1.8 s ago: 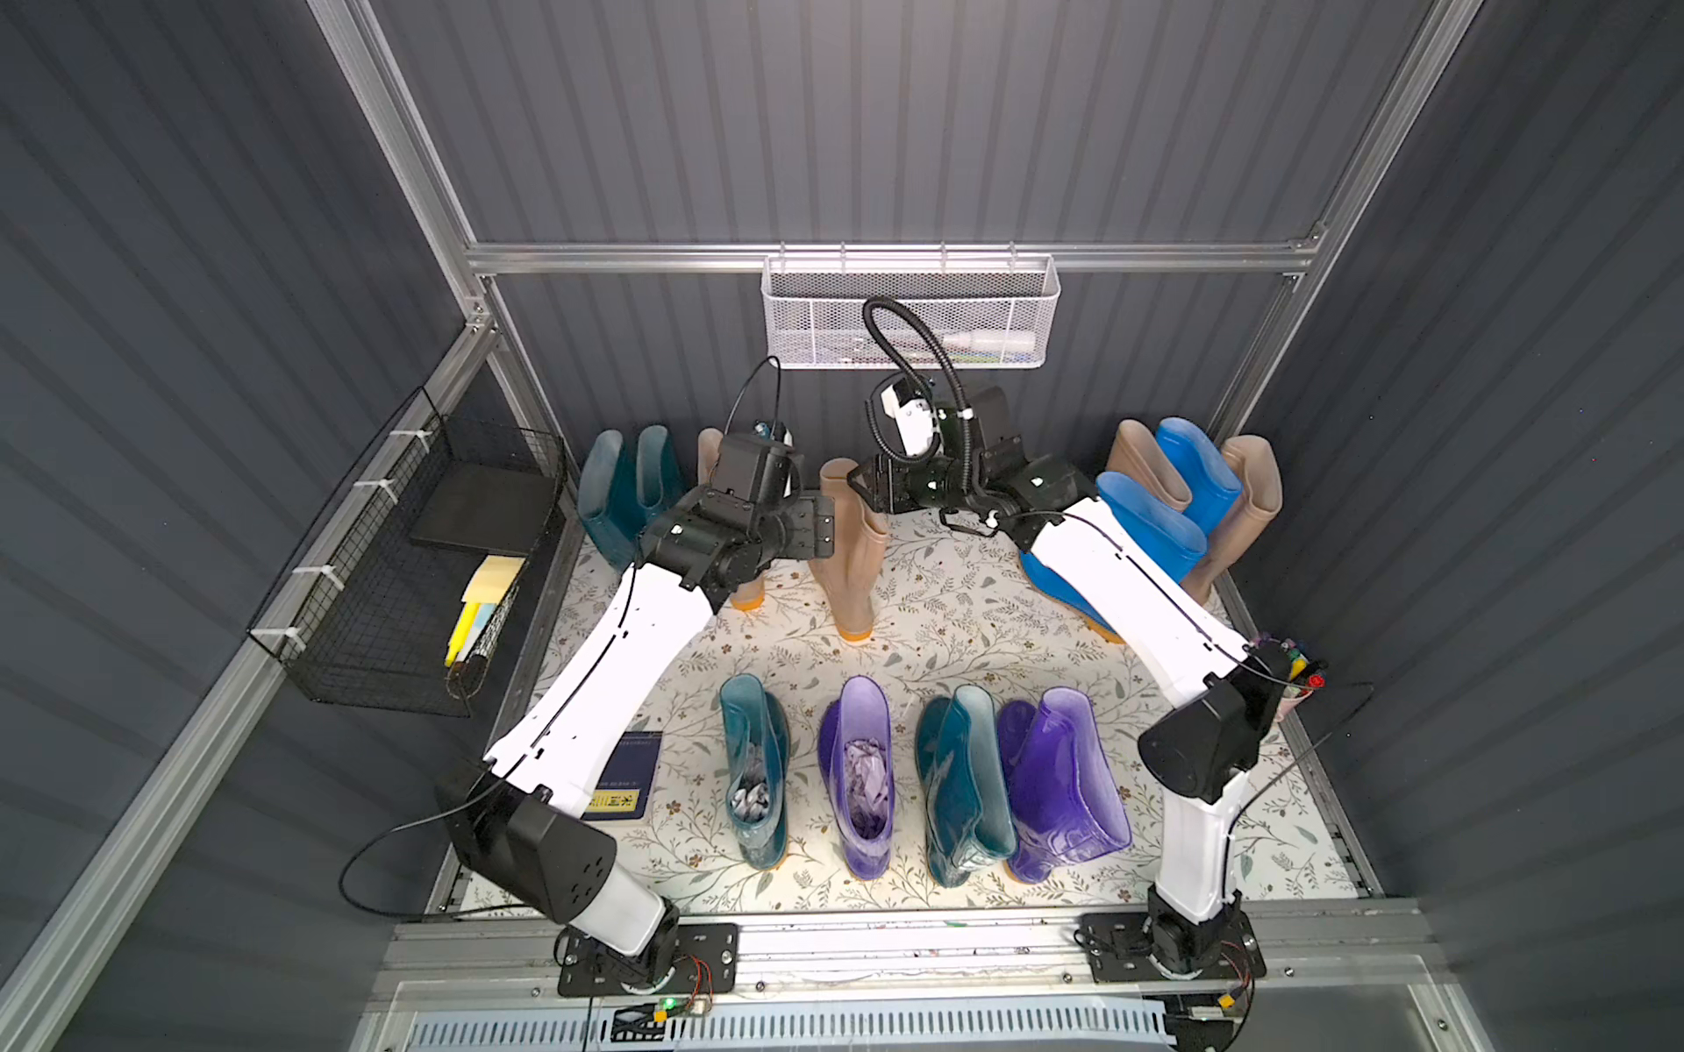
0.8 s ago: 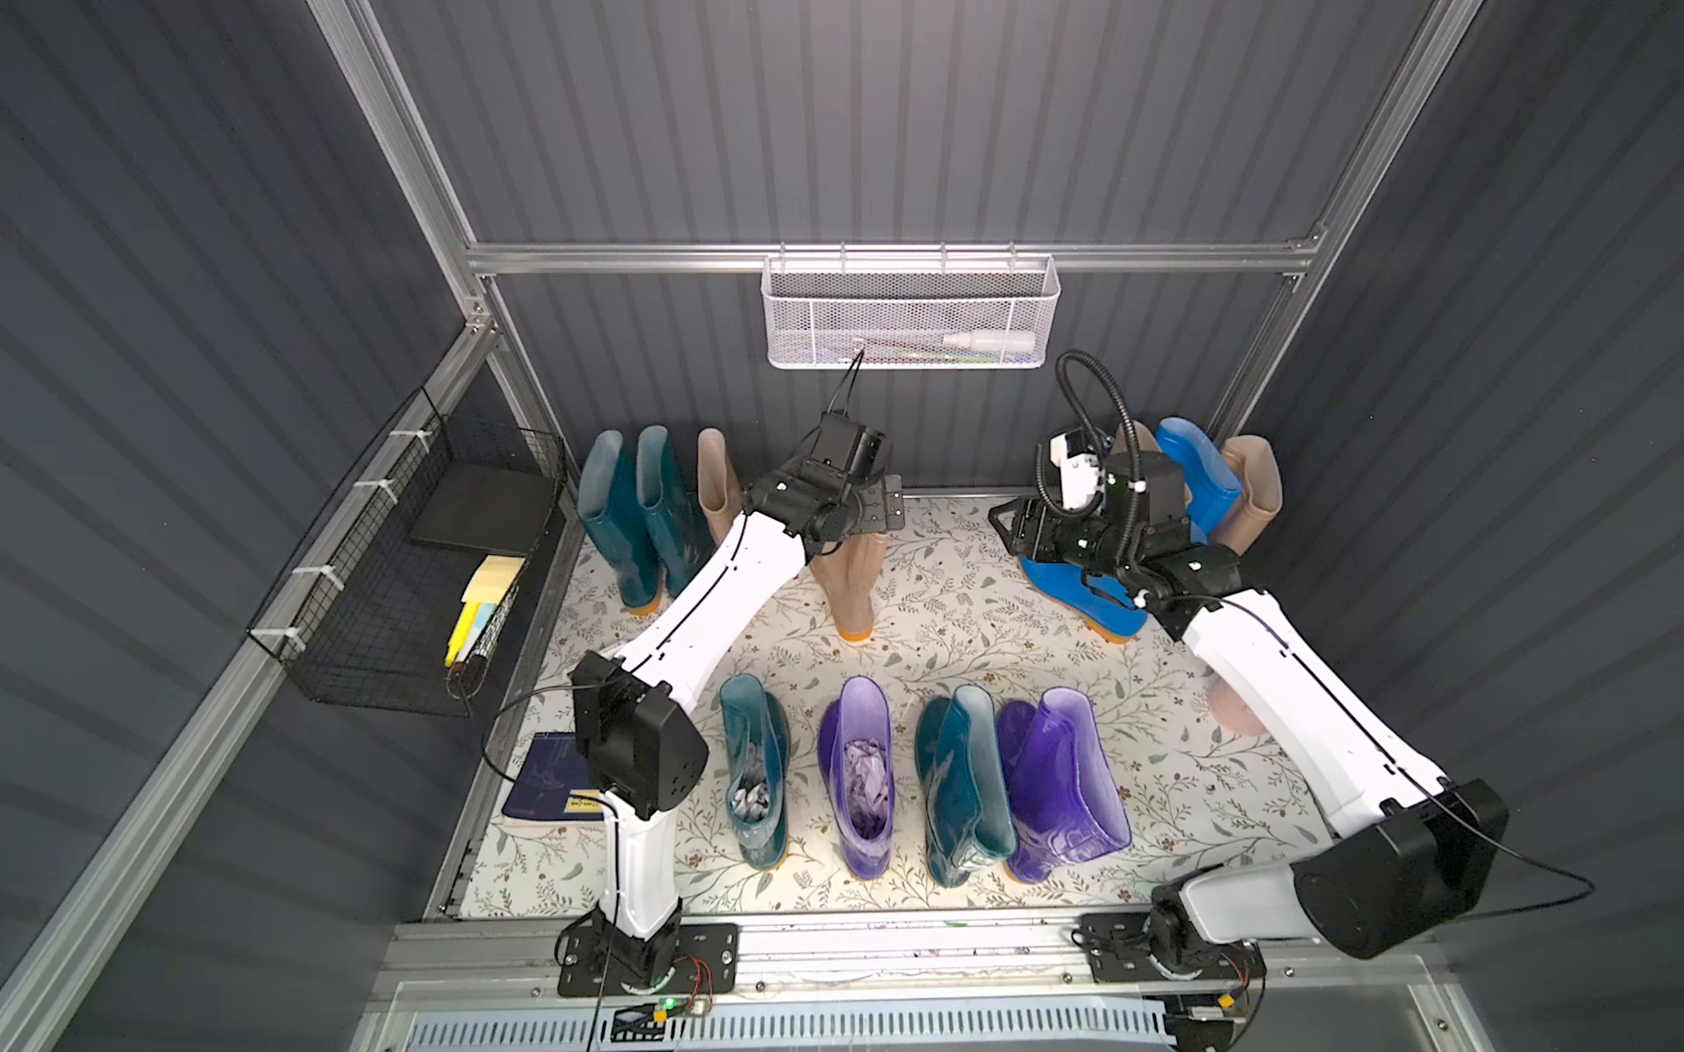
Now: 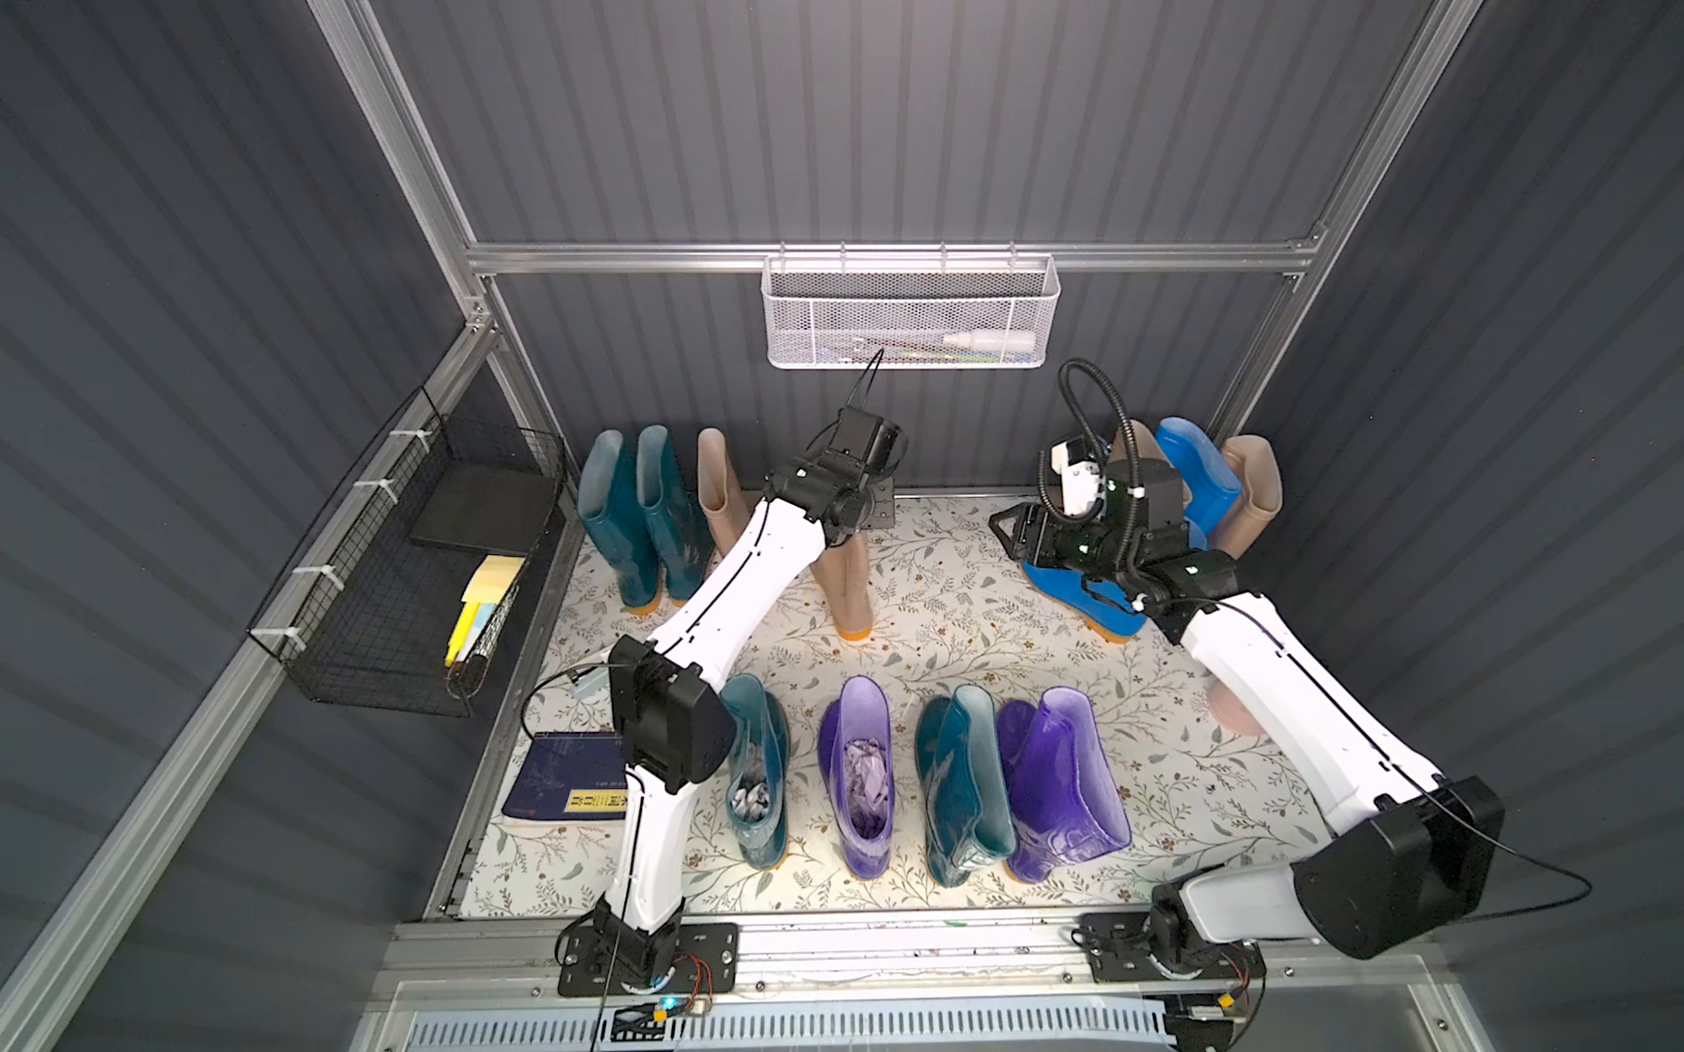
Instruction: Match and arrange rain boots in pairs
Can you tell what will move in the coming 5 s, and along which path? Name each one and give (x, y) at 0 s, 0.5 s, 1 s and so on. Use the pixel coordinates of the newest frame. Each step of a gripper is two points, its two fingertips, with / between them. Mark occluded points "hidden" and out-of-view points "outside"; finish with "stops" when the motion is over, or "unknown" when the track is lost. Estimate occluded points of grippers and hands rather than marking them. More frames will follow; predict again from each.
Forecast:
beige rain boot: (847, 547) (852, 539) (792, 526) stops
left gripper: (868, 502)/(855, 510) (842, 497)/(834, 500) (795, 484)/(787, 487) (795, 484)/(787, 487) (795, 484)/(787, 487) (803, 481)/(784, 484) (811, 471)/(788, 480) (817, 455)/(795, 471) (854, 453)/(840, 478) (895, 480)/(889, 512) (907, 497)/(897, 532)
right gripper: (989, 518)/(1013, 555) (987, 521)/(1013, 555) (987, 521)/(1013, 555) (992, 521)/(1018, 558) (992, 523)/(1018, 560) (992, 523)/(1018, 560) (992, 523)/(1018, 560) (1002, 523)/(1026, 560) (1061, 512)/(1080, 551) (1139, 512)/(1151, 548) (1148, 519)/(1157, 552)

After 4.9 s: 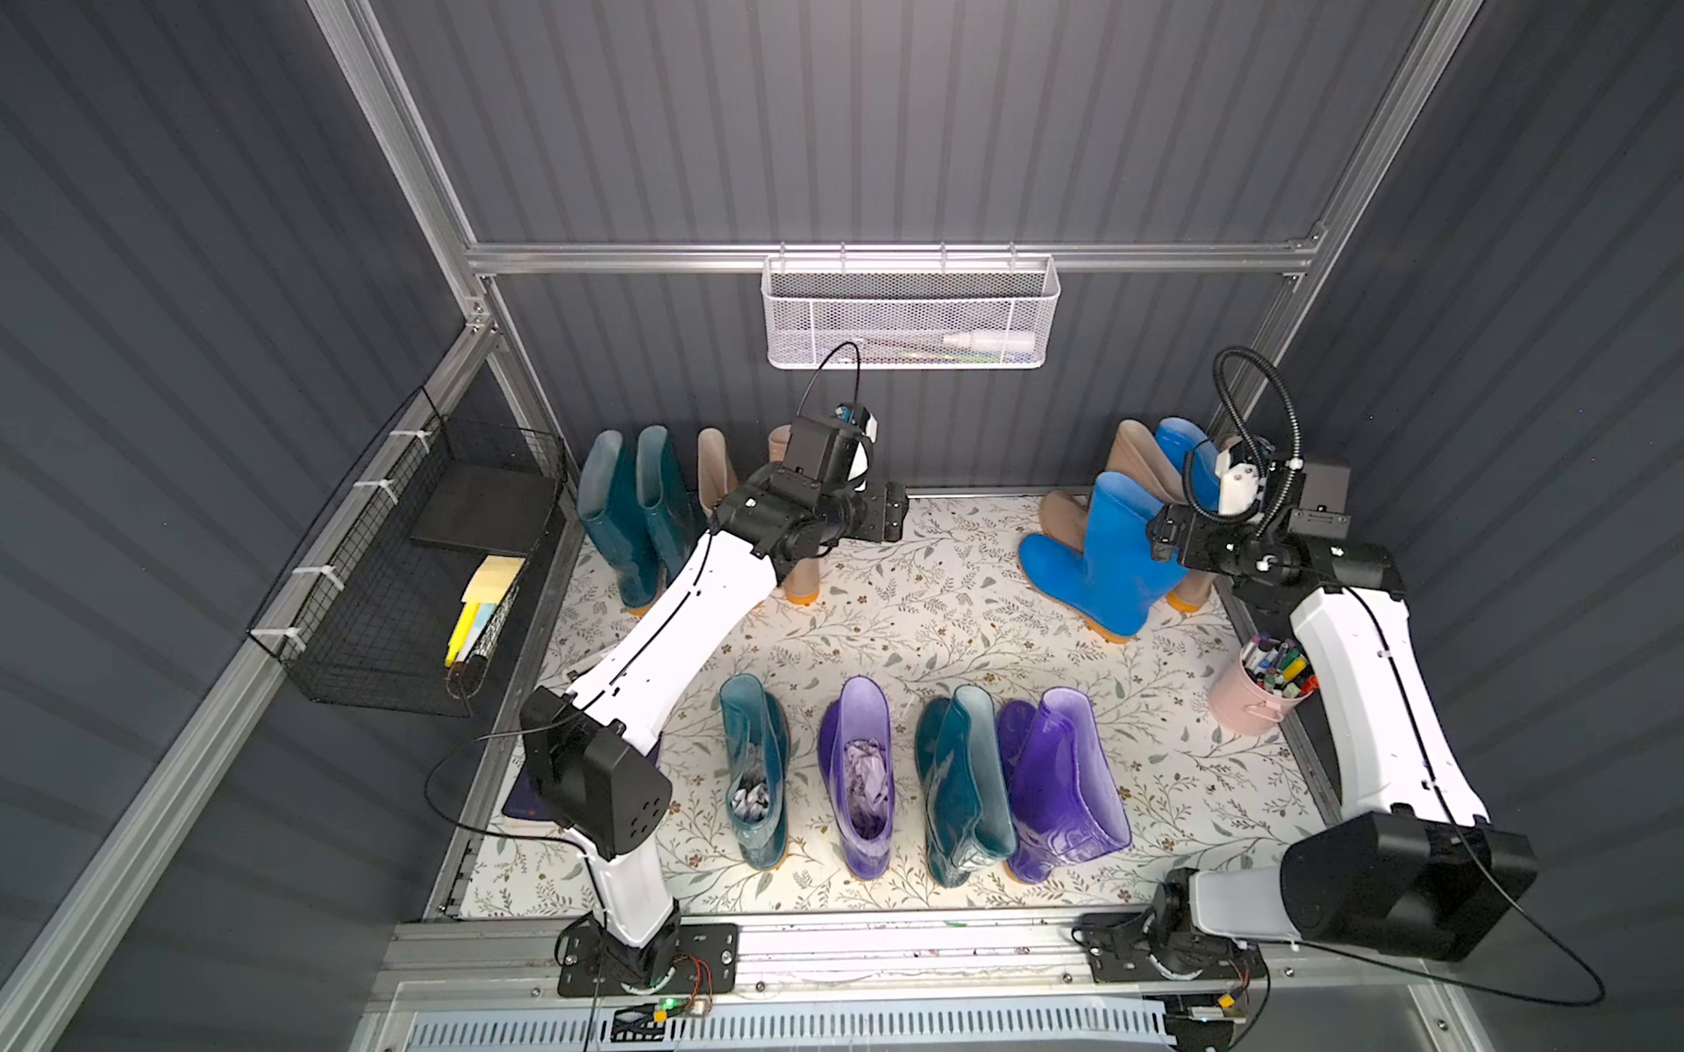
blue rain boot: (1113, 558) (1111, 558) (1108, 558) (1093, 558) (1059, 559) (1009, 555) (954, 543) (913, 525) (873, 505) (867, 508) (855, 513)
left gripper: (908, 497)/(897, 531) (906, 499)/(895, 535) (905, 500)/(895, 537) (905, 500)/(895, 537) (903, 499)/(894, 536) (900, 497)/(892, 534) (894, 501)/(887, 537) (877, 511)/(872, 548) (855, 521)/(850, 561) (839, 526)/(834, 563) (838, 530)/(832, 567)
right gripper: (1150, 518)/(1158, 552) (1143, 522)/(1154, 552) (1148, 529)/(1157, 550) (1137, 530)/(1142, 544) (1087, 519)/(1092, 532) (1031, 508)/(1037, 521) (977, 495)/(982, 508) (923, 473)/(928, 486) (882, 463)/(885, 476) (869, 466)/(872, 479) (852, 469)/(857, 482)

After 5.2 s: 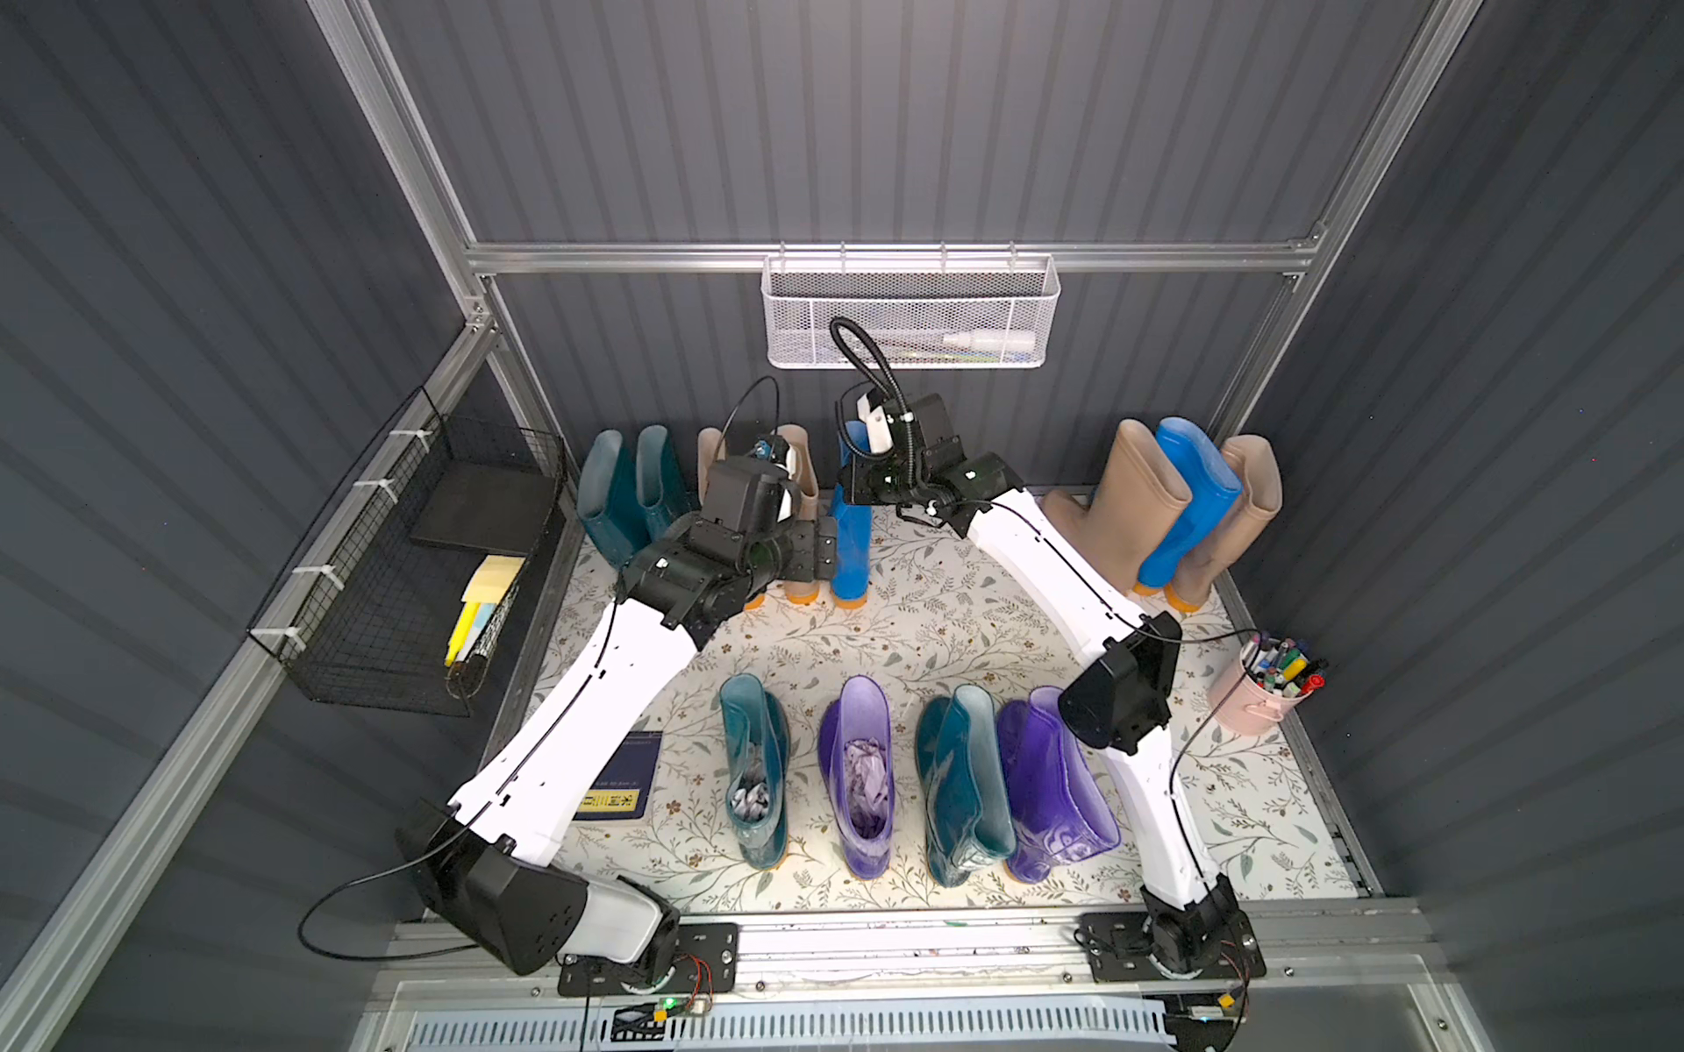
left gripper: (837, 531)/(832, 568) (837, 531)/(832, 568) (844, 524)/(837, 562) (871, 512)/(857, 552) (922, 534)/(899, 572) (950, 562)/(924, 599) stops
right gripper: (845, 471)/(850, 484) (837, 458)/(850, 487) (881, 443)/(905, 479) (1025, 430)/(1045, 469) (1163, 435)/(1173, 470) (1196, 456)/(1202, 488) (1188, 477)/(1198, 508) (1183, 494)/(1202, 523) (1190, 501)/(1211, 528) (1191, 498)/(1209, 521) (1189, 493)/(1200, 509)

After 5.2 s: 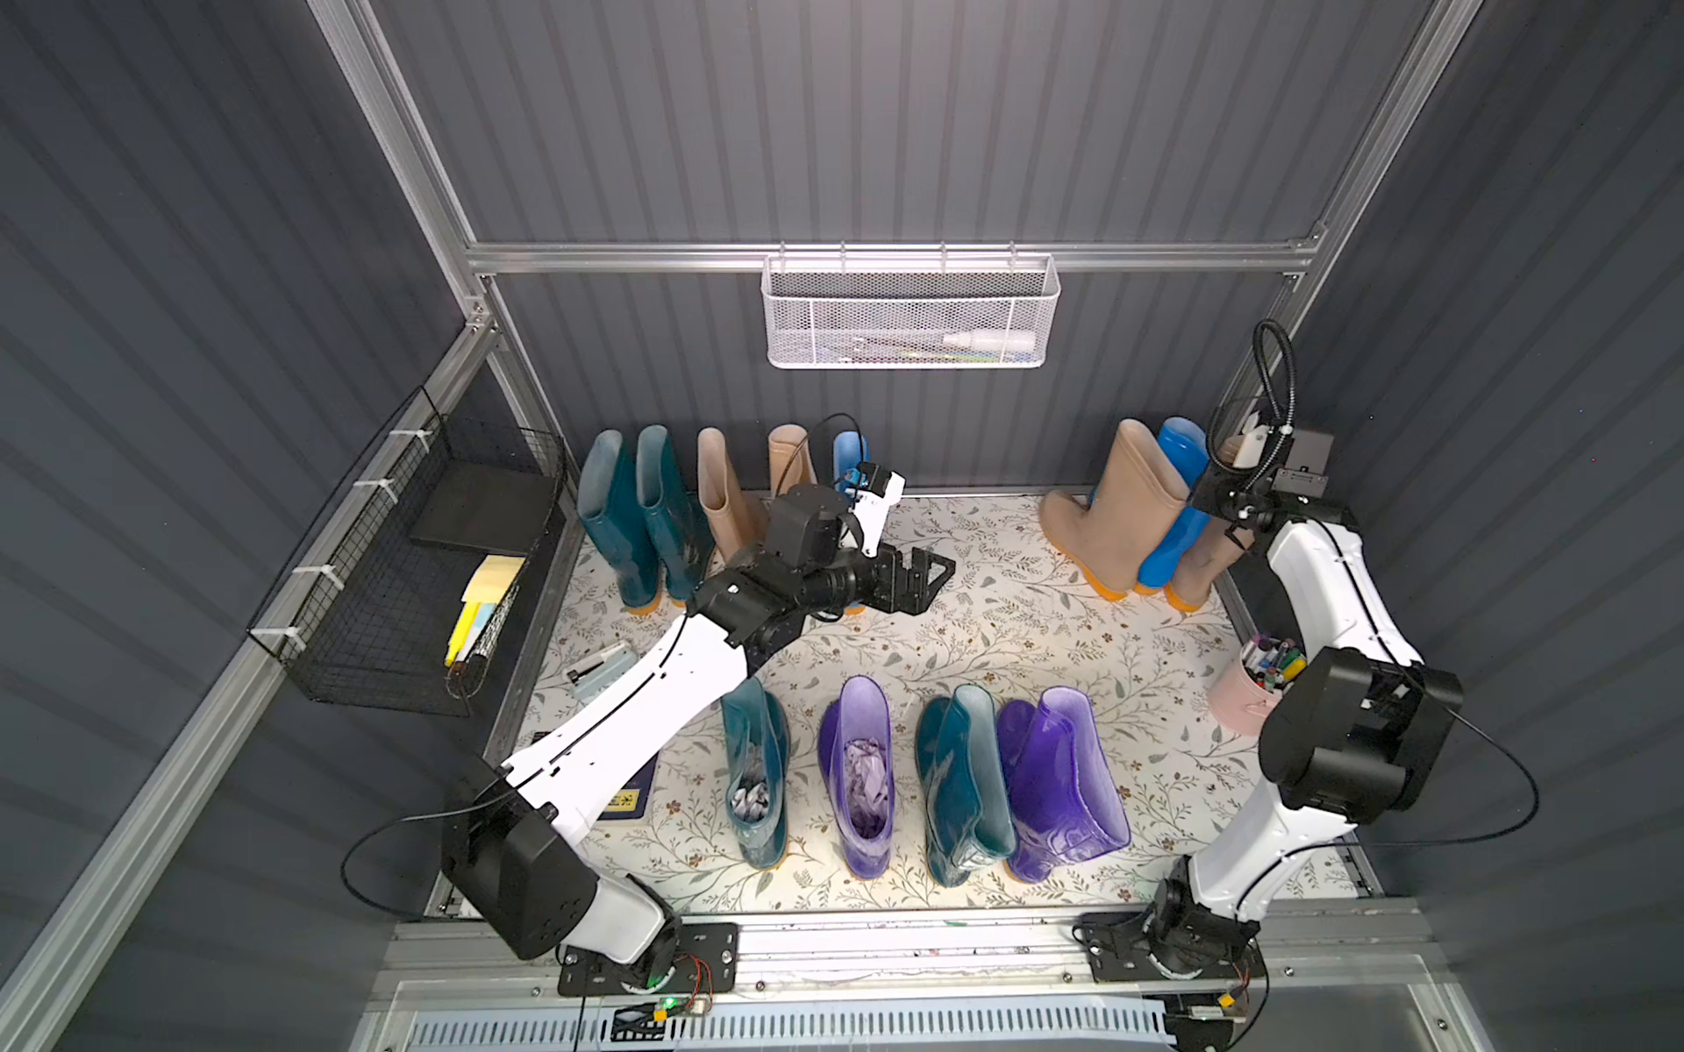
blue rain boot: (1174, 508) (1166, 517) (1170, 528) (1200, 501) (1239, 461) (1126, 431) (1010, 446) (958, 515) (918, 521) (908, 510) (903, 513)
left gripper: (955, 563)/(929, 600) (961, 565)/(933, 600) (965, 565)/(936, 600) (970, 567)/(941, 603) (973, 570)/(944, 605) (958, 562)/(934, 598) (933, 551)/(915, 591) (897, 547)/(887, 586) (881, 544)/(876, 584) (871, 539)/(863, 579) (871, 540)/(863, 580)
right gripper: (1189, 492)/(1197, 505) (1187, 505)/(1195, 518) (1196, 518)/(1204, 529) (1224, 494)/(1232, 506) (1257, 453)/(1264, 468) (1159, 399)/(1166, 416) (1051, 400)/(1056, 417) (971, 460)/(976, 473) (934, 468)/(939, 481) (921, 463)/(926, 476) (912, 472)/(917, 487)

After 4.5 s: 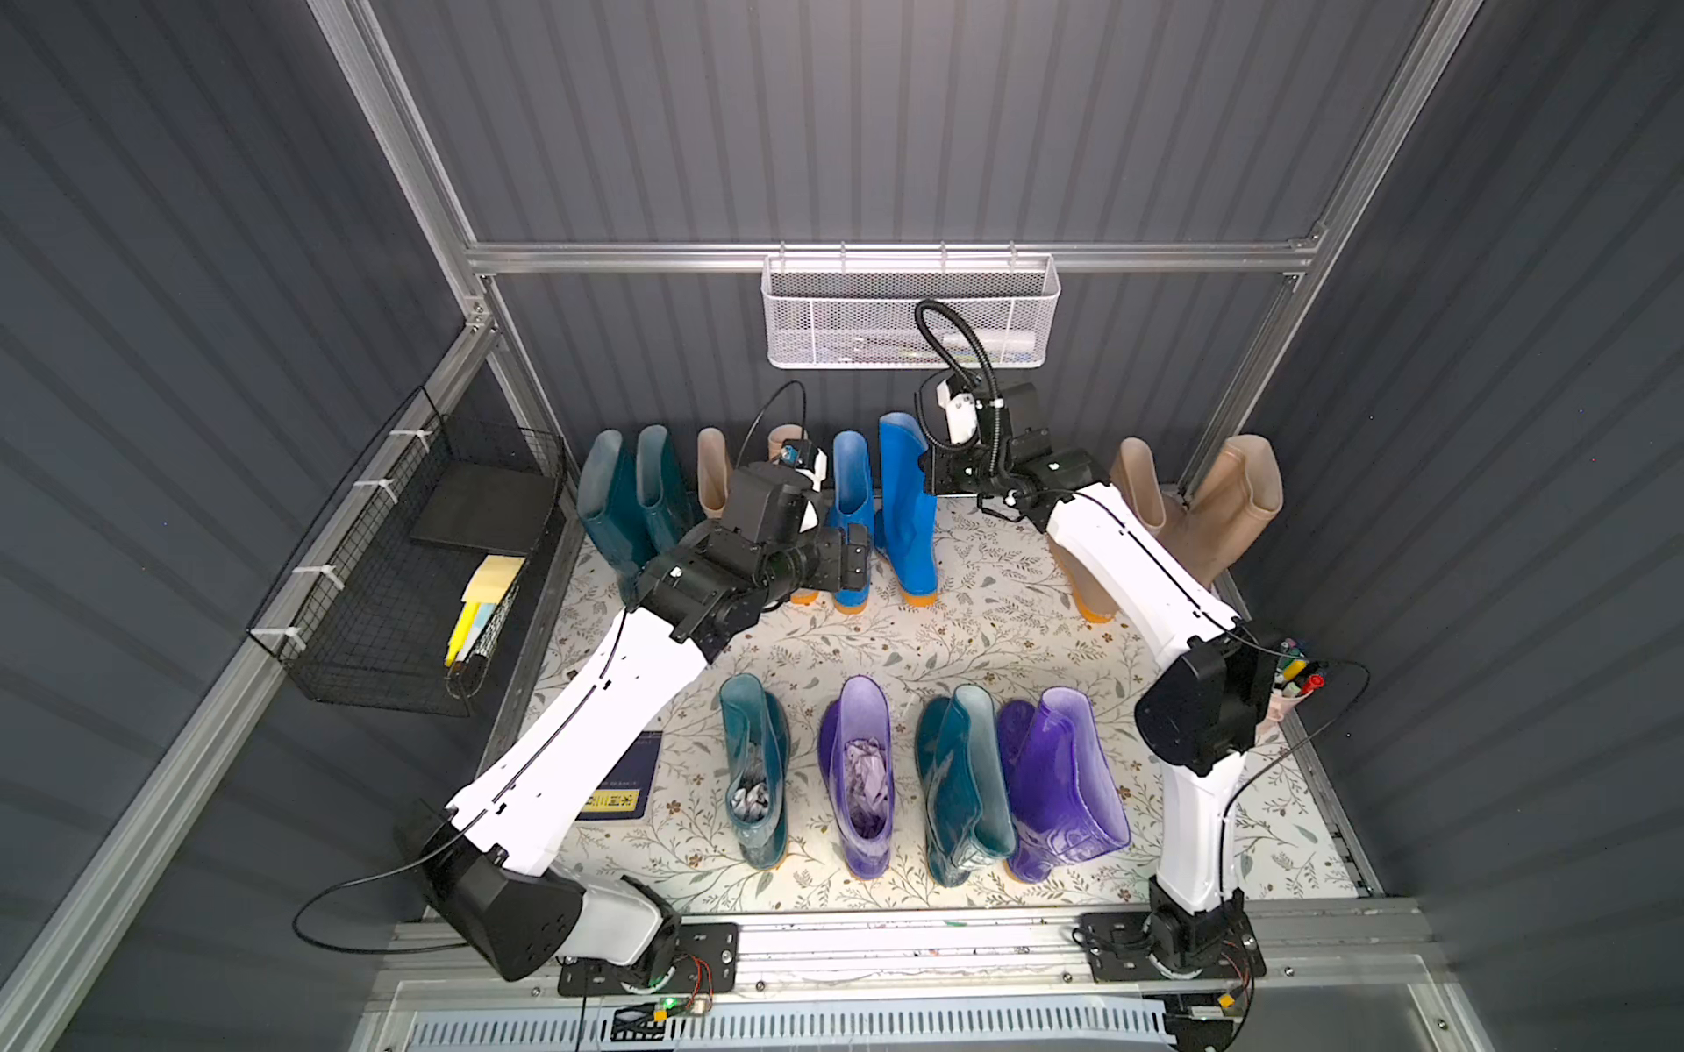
left gripper: (871, 539)/(863, 579) (871, 540)/(863, 580) (871, 542)/(863, 581) (871, 543)/(863, 583) (871, 545)/(863, 585) (877, 545)/(868, 585) (923, 535)/(902, 578) (1022, 595)/(985, 638) (1044, 646)/(1000, 691) (999, 657)/(956, 708) (985, 662)/(943, 717)
right gripper: (921, 463)/(926, 476) (912, 472)/(917, 487) (902, 481)/(908, 497) (897, 484)/(904, 506) (892, 481)/(902, 512) (914, 472)/(927, 512) (1031, 484)/(1043, 529) (1108, 490)/(1118, 534) (1113, 489)/(1123, 528) stops

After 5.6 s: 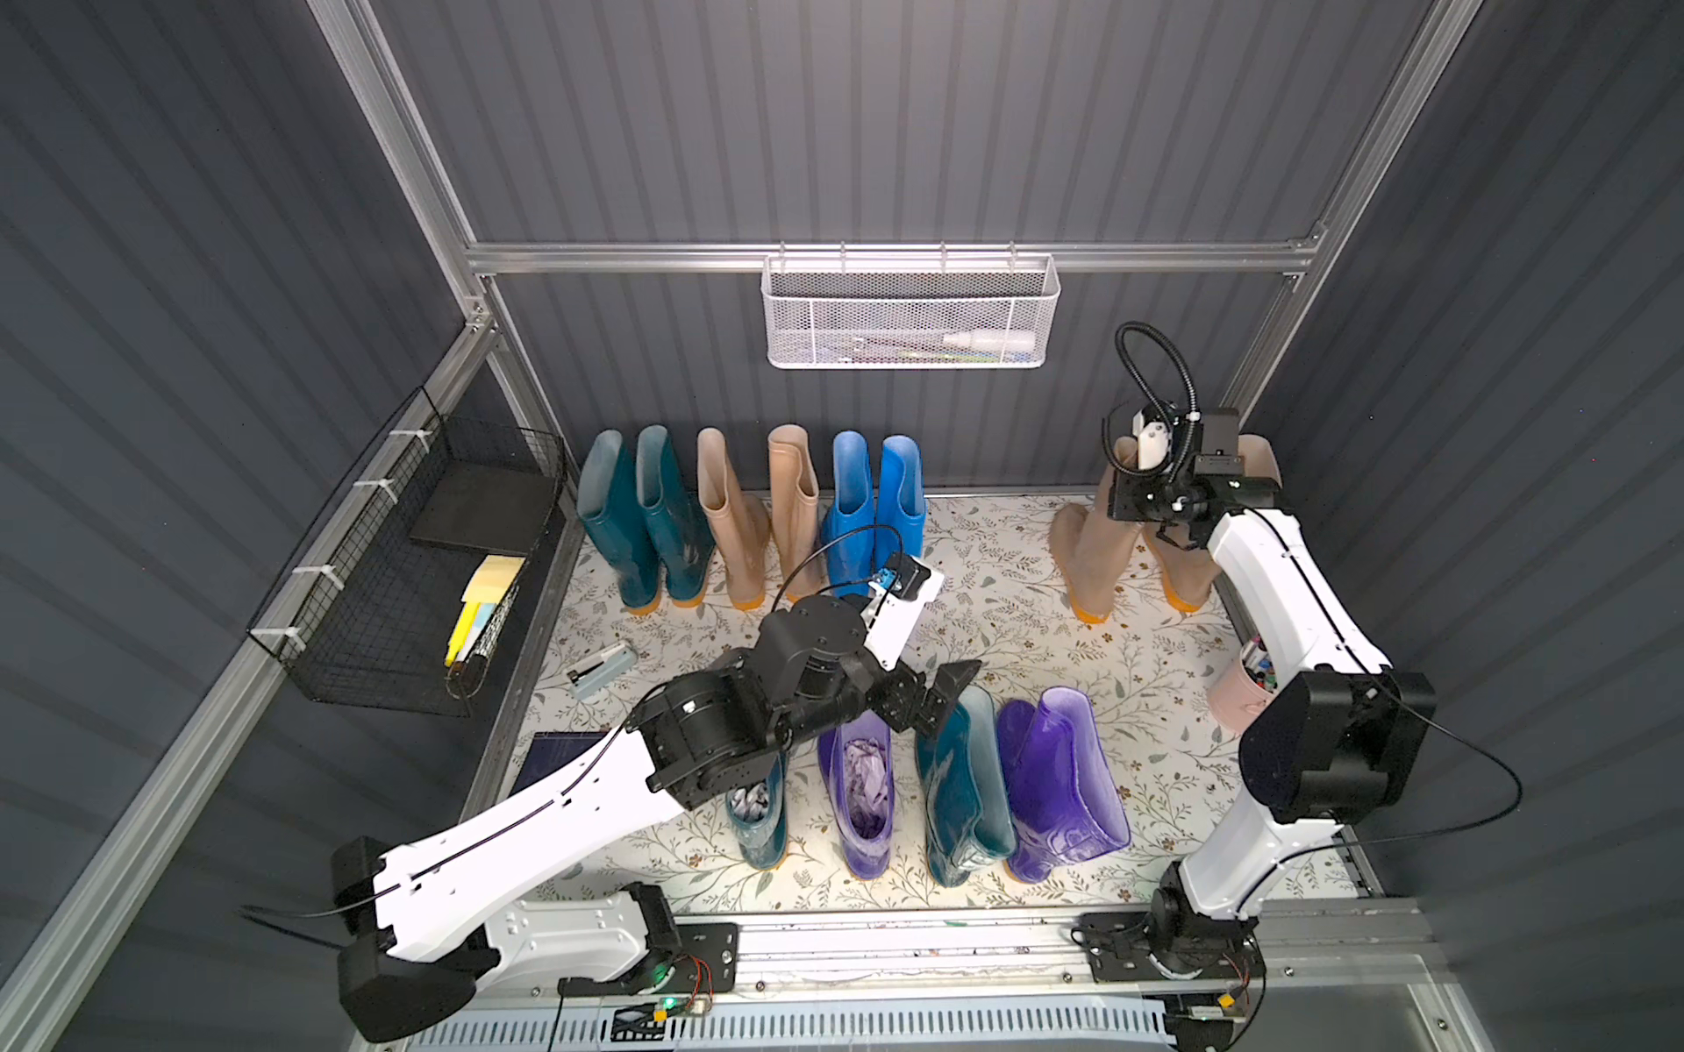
beige rain boot: (1100, 534) (1074, 534) (1005, 521) (961, 522) stops
left gripper: (981, 663)/(939, 718) (971, 652)/(934, 710) (945, 650)/(910, 715) (936, 654)/(902, 721) (934, 652)/(902, 721) (940, 654)/(908, 721) (975, 665)/(939, 724) (1016, 674)/(976, 727) stops
right gripper: (1110, 497)/(1113, 510) (1076, 489)/(1079, 502) (1000, 473)/(1002, 487) (957, 478)/(961, 494) (954, 469)/(963, 495) (994, 466)/(1009, 504) (1115, 503)/(1120, 548) (1230, 544)/(1219, 586) (1257, 538)/(1241, 576) (1250, 512)/(1238, 548) (1242, 492)/(1234, 521)

